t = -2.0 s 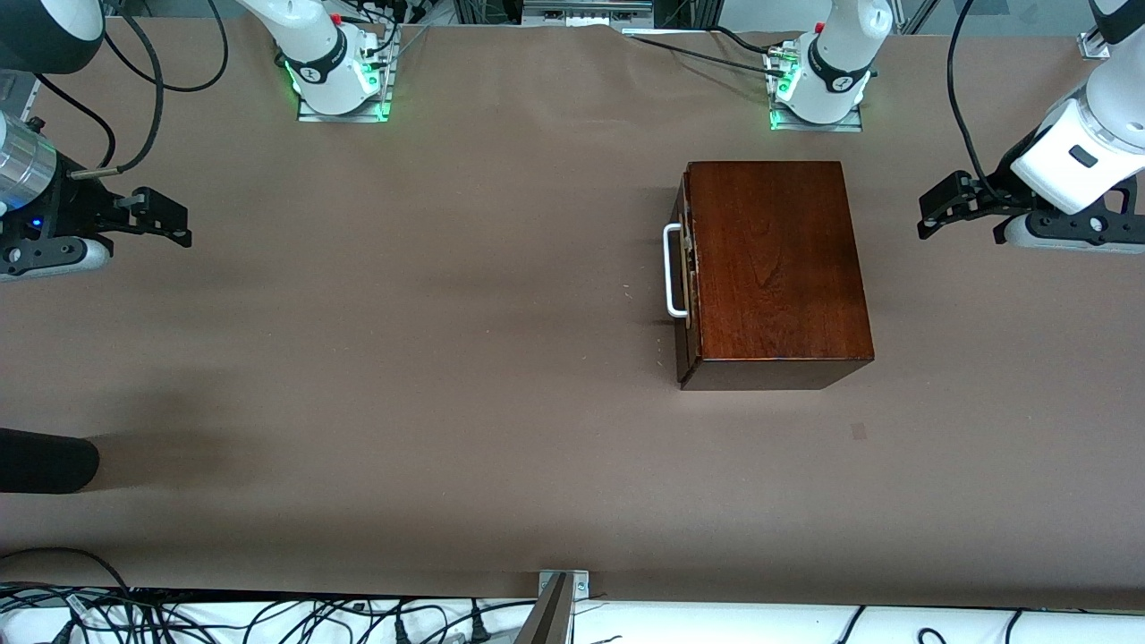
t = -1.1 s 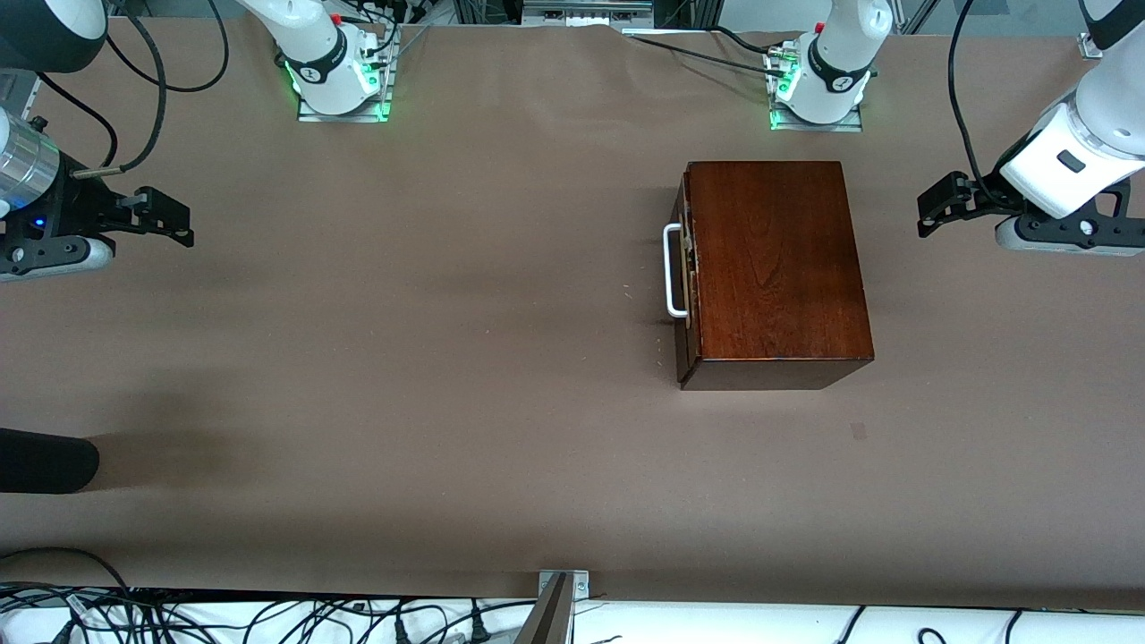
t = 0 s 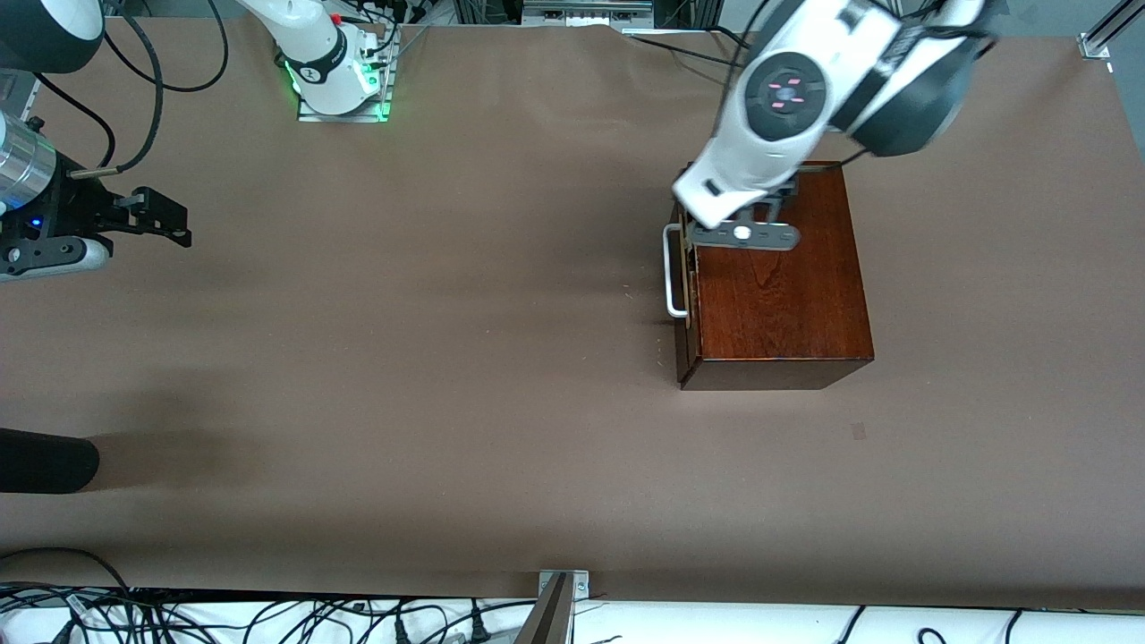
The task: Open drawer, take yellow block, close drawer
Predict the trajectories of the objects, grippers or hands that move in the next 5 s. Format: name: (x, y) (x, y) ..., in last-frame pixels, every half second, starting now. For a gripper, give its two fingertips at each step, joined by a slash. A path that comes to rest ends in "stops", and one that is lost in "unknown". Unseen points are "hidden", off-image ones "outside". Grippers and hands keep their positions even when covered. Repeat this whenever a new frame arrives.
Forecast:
wooden drawer with white handle: (759, 272) (759, 272) (758, 272) (751, 272) (743, 272) (734, 272) (718, 272) (704, 272) stops
yellow block: hidden hidden hidden hidden hidden (691, 240) (676, 239) (664, 238) hidden hidden hidden
robot's left gripper: (697, 198)/(758, 202) (631, 228)/(687, 224) (621, 245)/(671, 238) (627, 254)/(676, 246) (618, 257)/(666, 251) (595, 261)/(643, 257) (575, 259)/(624, 256) (563, 252)/(612, 251) (571, 251)/(621, 246) (630, 248)/(688, 234) (766, 251)/(838, 249)
robot's right gripper: (114, 250)/(185, 241) (114, 250)/(185, 241) (114, 250)/(185, 241) (114, 250)/(185, 241) (114, 250)/(185, 241) (114, 250)/(185, 241) (114, 249)/(185, 241) (114, 249)/(185, 241) (114, 250)/(185, 242) (124, 253)/(195, 244) (169, 266)/(238, 250)

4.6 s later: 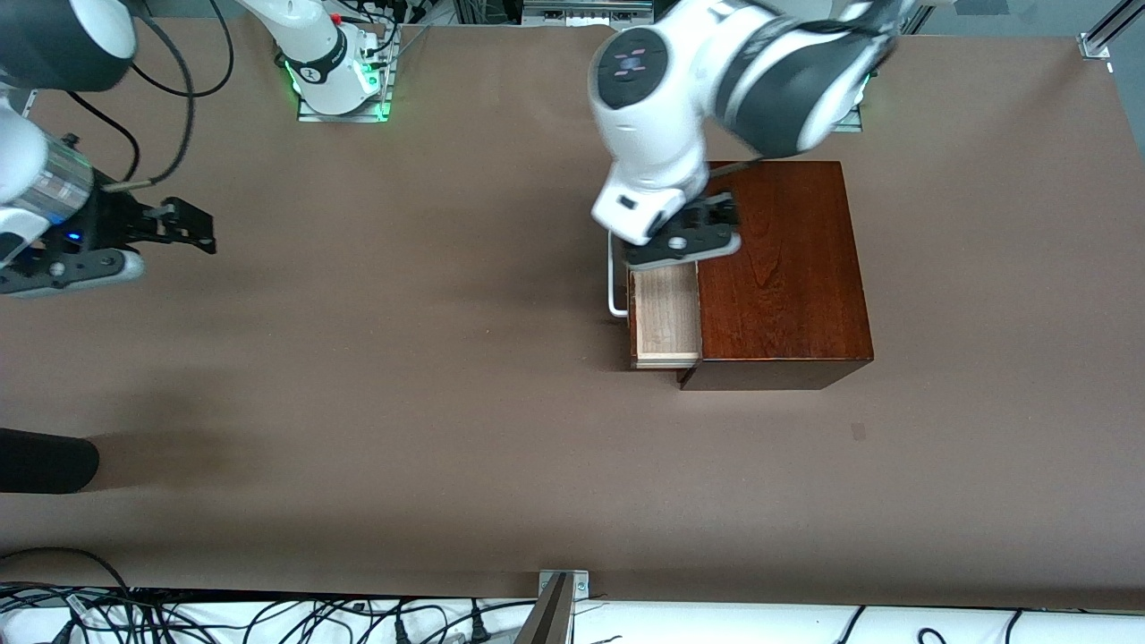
yellow block: hidden hidden (658, 238) (658, 238) (658, 238) (658, 238) (658, 238) (658, 238) (658, 237) (658, 229) (625, 225)
robot's left gripper: (654, 246)/(715, 234) (800, 258)/(874, 257) (924, 280)/(998, 287) (959, 252)/(1033, 257) (939, 241)/(1012, 248) (933, 242)/(1006, 249) (923, 240)/(997, 249) stops
robot's right gripper: (138, 258)/(208, 247) (188, 265)/(255, 247) (337, 240)/(391, 202) (503, 200)/(539, 151) (610, 222)/(623, 174) (654, 250)/(653, 204) (658, 259)/(653, 214) (658, 260)/(653, 218) (654, 259)/(652, 234) (656, 250)/(654, 224) (624, 230)/(630, 200)

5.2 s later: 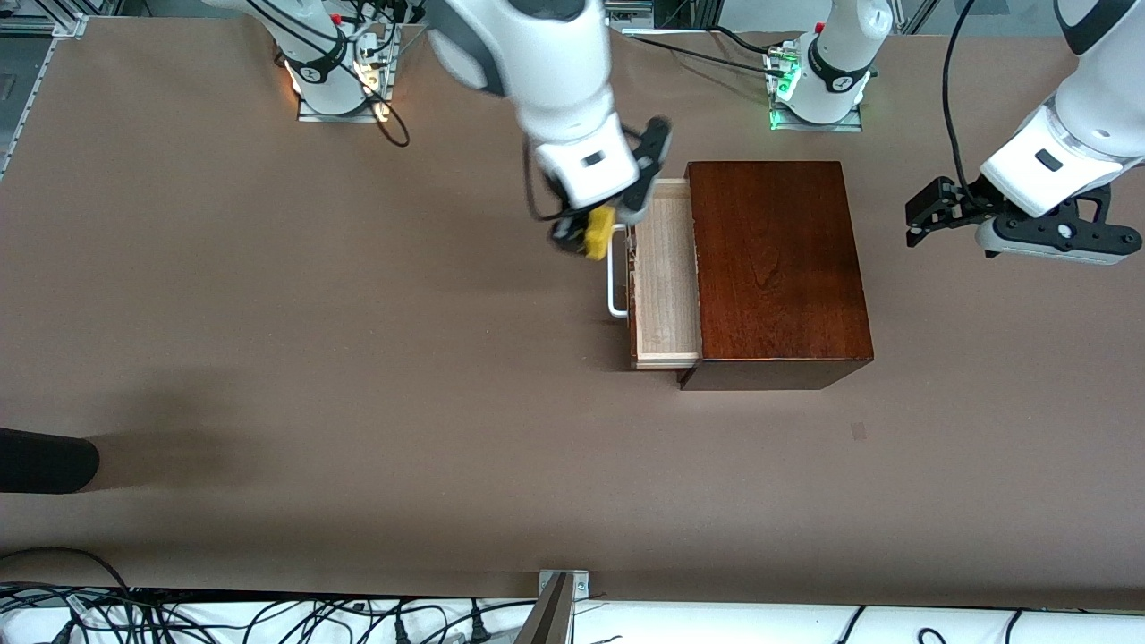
wooden drawer with white handle: (699, 272) (699, 272) (699, 272) (699, 272) (699, 272) (699, 272) (699, 272) (700, 272) (720, 272) (741, 272) (758, 272)
yellow block: (598, 233) (472, 291) (347, 350) (299, 354) (305, 346) (316, 337) (323, 330) stops
robot's left gripper: (913, 238)/(986, 249) (885, 226)/(959, 240) (820, 183)/(888, 205) (702, 148)/(756, 183) (628, 171)/(670, 213) (595, 185)/(613, 233) (566, 200)/(581, 247) (578, 228)/(576, 274) (613, 236)/(613, 284) (641, 246)/(646, 294) (660, 245)/(667, 294)
robot's right gripper: (580, 253)/(593, 221) (433, 337)/(460, 307) (298, 370)/(333, 346) (278, 359)/(312, 345) (288, 341)/(319, 335) (303, 338)/(331, 334) (316, 325)/(343, 322) (300, 329)/(343, 324) (248, 312)/(304, 303) (185, 279)/(251, 261) (156, 257)/(227, 234)

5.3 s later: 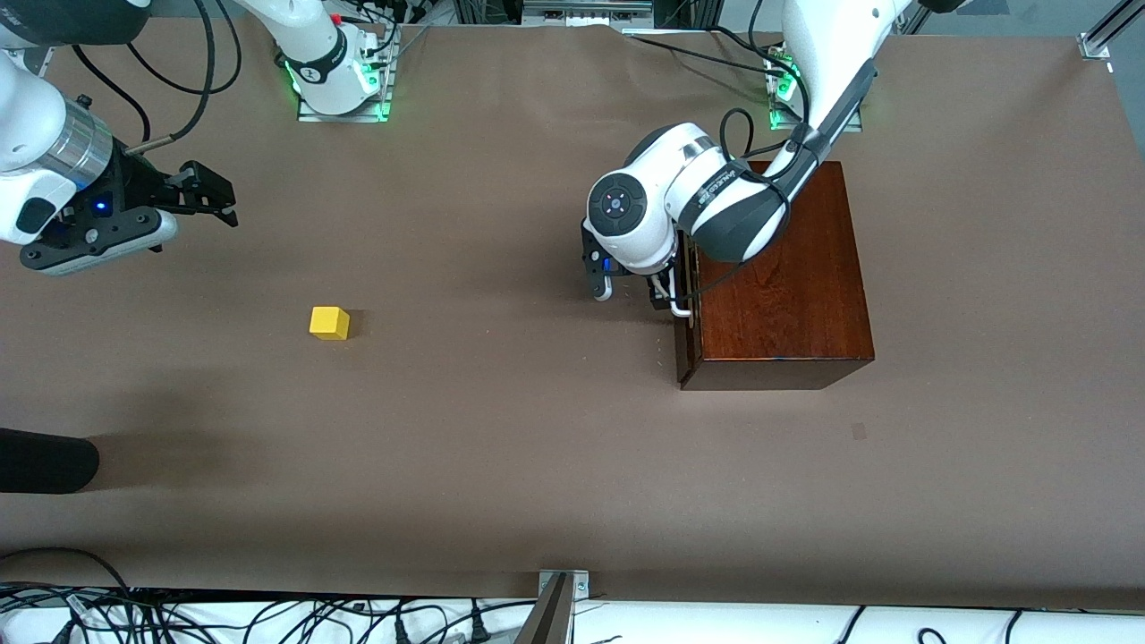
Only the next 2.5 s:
robot's left gripper: (661, 245)/(668, 294) (717, 249)/(737, 303) (871, 243)/(924, 296) (996, 253)/(1071, 292) (990, 261)/(1069, 272) (977, 254)/(1051, 256)
robot's right gripper: (161, 245)/(230, 222) (159, 246)/(228, 224) (134, 250)/(205, 231) stops

